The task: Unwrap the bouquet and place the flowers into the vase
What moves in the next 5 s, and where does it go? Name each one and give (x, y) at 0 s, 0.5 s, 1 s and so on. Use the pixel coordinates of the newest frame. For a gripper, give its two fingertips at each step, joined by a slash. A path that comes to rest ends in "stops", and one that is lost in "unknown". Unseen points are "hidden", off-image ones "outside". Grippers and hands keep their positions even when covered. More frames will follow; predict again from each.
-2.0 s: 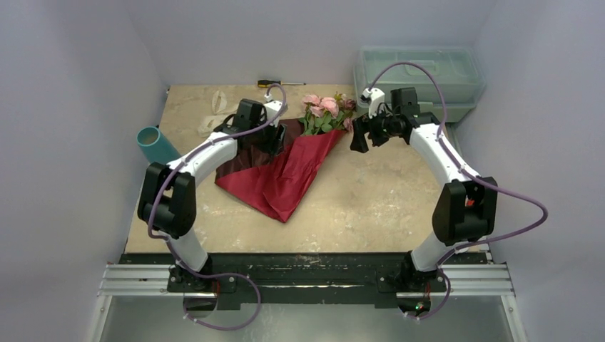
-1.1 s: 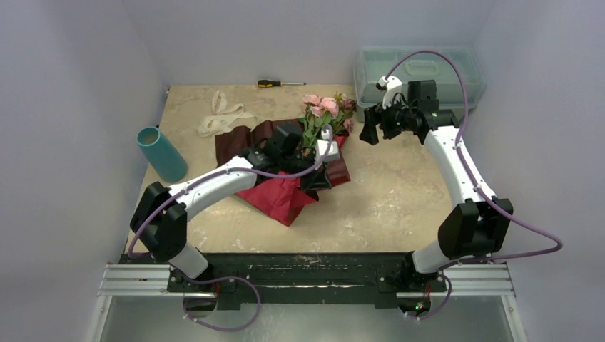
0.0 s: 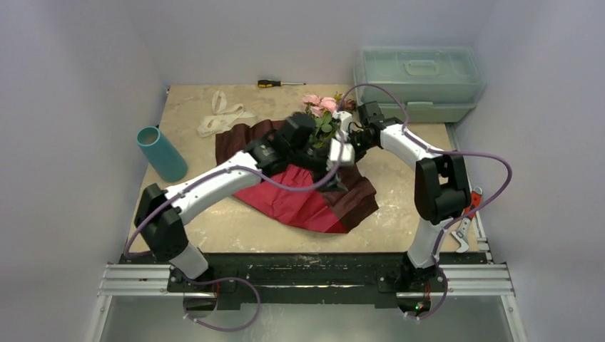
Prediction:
robot's left gripper: (350, 167)/(348, 189) (288, 135)/(296, 151) (294, 153)/(302, 164) (296, 167)/(296, 168) (267, 200)/(267, 200) (251, 241)/(251, 242) (297, 217)/(286, 242) (252, 117)/(272, 130) (228, 138)/(251, 145) (243, 144)/(245, 145) (244, 127)/(260, 133)

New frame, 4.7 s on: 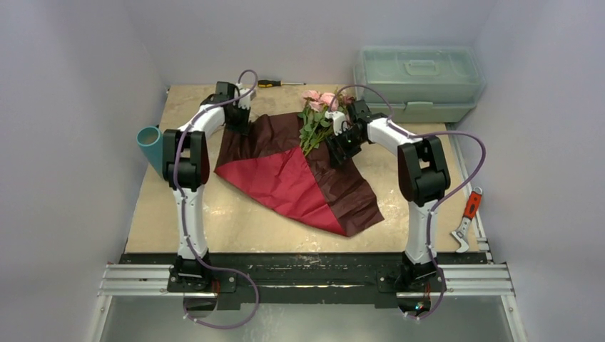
robot's left gripper: (247, 134)/(248, 134) (251, 120)/(266, 131) (255, 123)/(270, 135) (206, 90)/(231, 102) (210, 94)/(235, 104) (238, 112)/(253, 120) (276, 141)/(288, 150) (281, 154)/(290, 158) (284, 167)/(284, 167) (269, 178)/(269, 179) (257, 177)/(256, 192)
robot's right gripper: (332, 166)/(343, 159) (331, 165)/(342, 158) (319, 162)/(329, 156) (309, 173)/(319, 168) (305, 172)/(308, 170) (304, 176)/(304, 176) (303, 178)/(303, 178) (308, 172)/(309, 172) (317, 161)/(324, 157) (305, 168)/(311, 165) (292, 202)/(297, 197)

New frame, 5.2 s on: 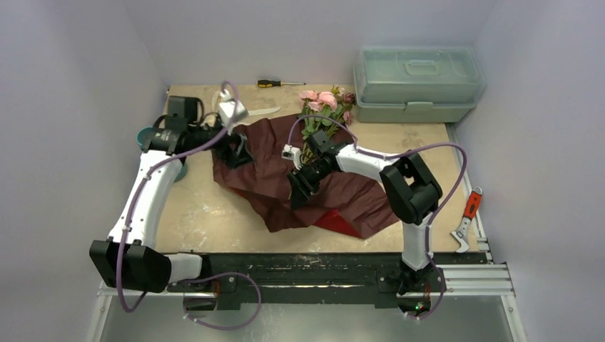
maroon and red wrapping paper: (299, 177) (297, 188) (297, 191) (297, 191) (296, 191) (296, 191) (296, 191) stops
robot's left gripper: (244, 142)/(255, 159) (231, 155)/(247, 160) (229, 183)/(242, 189) (219, 180)/(234, 187) (251, 184)/(259, 201) (243, 196)/(248, 215) (255, 151)/(265, 167) (281, 135)/(294, 142) (282, 141)/(296, 147) stops
robot's right gripper: (291, 208)/(295, 202) (284, 222)/(289, 211) (295, 227)/(301, 213) (315, 223)/(324, 203) (315, 217)/(324, 200) (318, 210)/(329, 195) (319, 181)/(331, 170) (317, 130)/(329, 130) (316, 126)/(325, 130) (313, 129)/(318, 131) (314, 127)/(314, 127)

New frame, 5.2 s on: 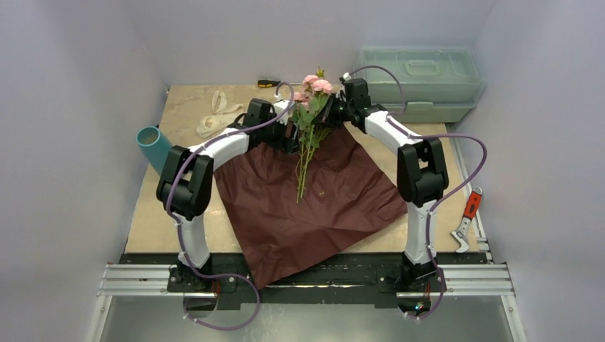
pink rose stem with two blooms and a bud: (311, 124) (307, 110) (289, 97) (273, 97) (261, 96) (185, 54) (119, 52) (126, 70) (131, 86) (136, 97) (138, 97)
robot's left gripper: (284, 141)/(300, 149) (266, 109)/(278, 113) (278, 93)/(281, 97) (279, 94)/(279, 96) (270, 91)/(270, 92) (169, 14)/(170, 14) (96, 11)/(99, 11) (115, 45)/(117, 44) (142, 88)/(145, 88) (132, 109)/(164, 105) (158, 137)/(193, 144)
robot's right gripper: (313, 122)/(313, 122) (311, 105)/(311, 105) (287, 112)/(287, 112) (277, 119)/(277, 119) (267, 127)/(271, 116) (264, 122)/(272, 104) (263, 115)/(271, 97) (265, 114)/(275, 98) (282, 110)/(297, 100) (293, 129)/(312, 122) (303, 141)/(323, 138)

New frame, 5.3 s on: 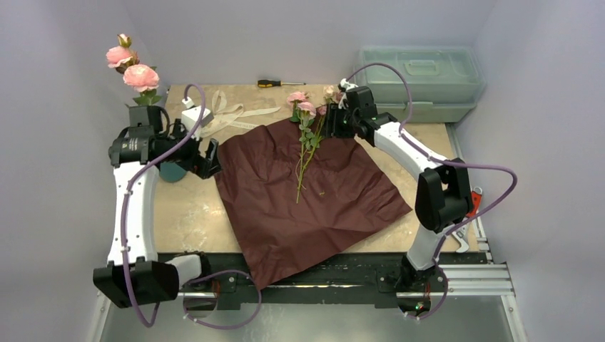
leafy pink rose stem: (302, 137) (302, 137) (302, 137) (297, 134) (286, 112) (289, 115) (292, 121) (294, 122) (287, 106) (260, 75) (196, 50)
small pale rose on a thin stem: (311, 140) (311, 140) (311, 140) (305, 139) (295, 120) (301, 124) (303, 133) (302, 138) (296, 146) (295, 163) (295, 163)
robot's left gripper: (201, 153)/(223, 167) (222, 145)/(240, 161) (222, 141)/(242, 155) (222, 139)/(243, 151) (227, 133)/(248, 142) (247, 112)/(262, 117) (285, 112)/(295, 110) (294, 103)/(294, 103) (290, 101)/(290, 101) (262, 55)/(263, 56) (194, 20)/(195, 20)
robot's right gripper: (320, 133)/(332, 133) (308, 130)/(316, 130) (296, 133)/(304, 133) (297, 136)/(298, 136) (285, 111)/(285, 111) (291, 121)/(291, 121) (290, 121)/(290, 121) (289, 129)/(300, 127) (291, 144)/(304, 140) (302, 157)/(316, 151) (303, 153)/(315, 144)

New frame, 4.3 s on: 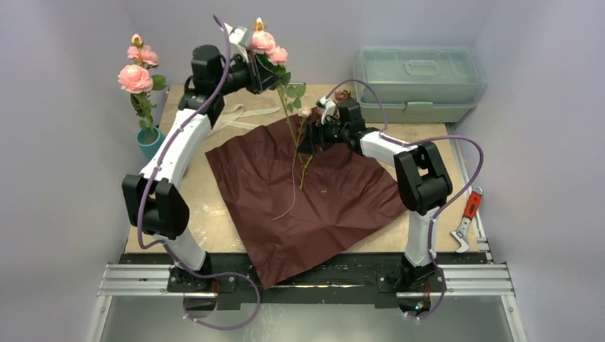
leafy pink rose stem: (281, 83) (217, 59) (144, 51) (99, 66) (117, 83) (130, 99) (134, 106) (136, 107) stops
robot's left gripper: (280, 76)/(281, 76) (210, 22)/(211, 22) (118, 38)/(121, 38) (80, 48)/(82, 48) (107, 64)/(109, 64) (133, 101)/(135, 101) (113, 105)/(146, 100) (152, 134)/(175, 138) (226, 155)/(234, 160) (283, 144)/(290, 148) (295, 142)/(301, 144)
robot's right gripper: (298, 149)/(311, 143) (303, 156)/(316, 148) (304, 154)/(316, 144) (305, 159)/(317, 149) (307, 160)/(319, 150) (307, 160)/(319, 150) (306, 159)/(319, 149) (306, 159)/(319, 149) (309, 158)/(322, 149) (321, 149)/(338, 143) (324, 149)/(342, 143)

